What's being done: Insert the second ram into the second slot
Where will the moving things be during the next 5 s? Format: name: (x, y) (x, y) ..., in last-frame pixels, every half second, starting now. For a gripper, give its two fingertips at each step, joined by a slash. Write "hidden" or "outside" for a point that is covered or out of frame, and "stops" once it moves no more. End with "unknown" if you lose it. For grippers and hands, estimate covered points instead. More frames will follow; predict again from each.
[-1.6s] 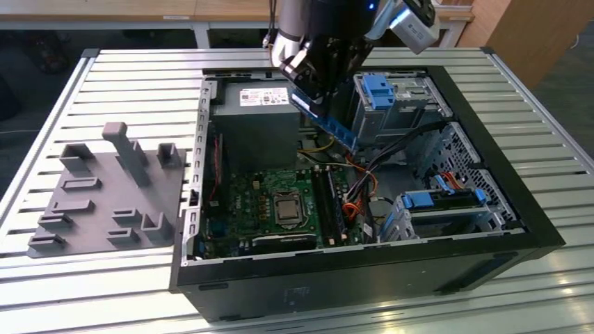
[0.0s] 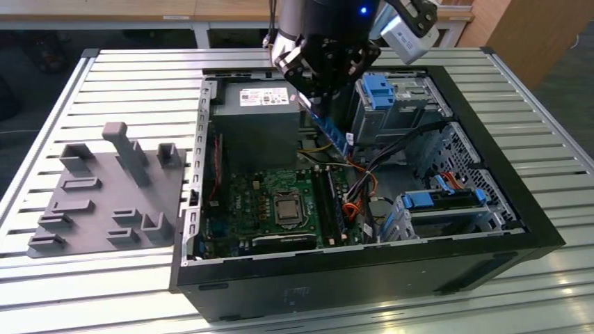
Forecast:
blue RAM stick: (322, 121) (322, 121) (322, 122) (322, 122) (322, 123) (322, 124) (322, 125) (322, 127) (322, 130) (322, 133) (322, 137)
black robot gripper: (319, 116)/(323, 114) (319, 116)/(323, 114) (320, 117)/(323, 115) (320, 117)/(324, 116) (320, 117)/(324, 117) (320, 118)/(324, 117) (320, 120)/(325, 119) (320, 122)/(325, 121) (320, 124)/(325, 123) (320, 128)/(325, 127) (320, 131)/(325, 130)

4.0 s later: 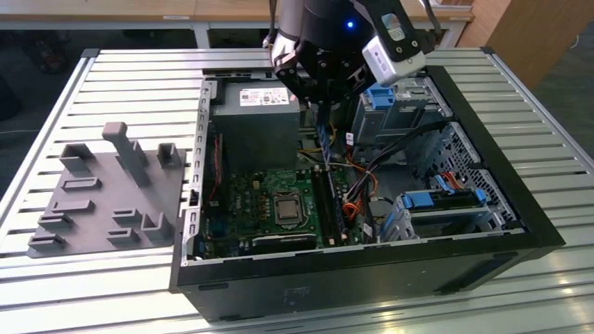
blue RAM stick: (322, 130) (322, 133) (322, 137) (322, 140) (322, 143) (322, 146) (322, 149) (322, 152) (322, 154) stops
black robot gripper: (320, 124)/(325, 123) (320, 128)/(325, 127) (320, 131)/(325, 130) (320, 134)/(325, 133) (320, 137)/(325, 137) (320, 141)/(325, 140) (320, 144)/(325, 143) (320, 146)/(324, 146) (319, 148)/(324, 147) stops

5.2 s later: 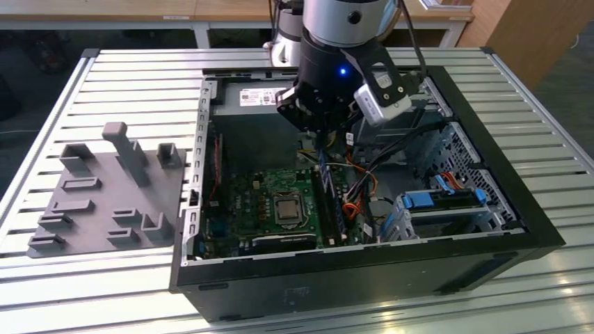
blue RAM stick: (322, 160) (322, 162) (321, 164) (321, 166) (321, 168) (321, 171) (321, 173) (321, 176) (321, 178) stops
black robot gripper: (319, 154)/(324, 153) (319, 156)/(324, 155) (319, 158)/(323, 157) (318, 160)/(323, 159) (318, 163)/(323, 162) (318, 166)/(323, 165) (318, 168)/(323, 167) (318, 170)/(323, 169) (318, 172)/(323, 171) stops

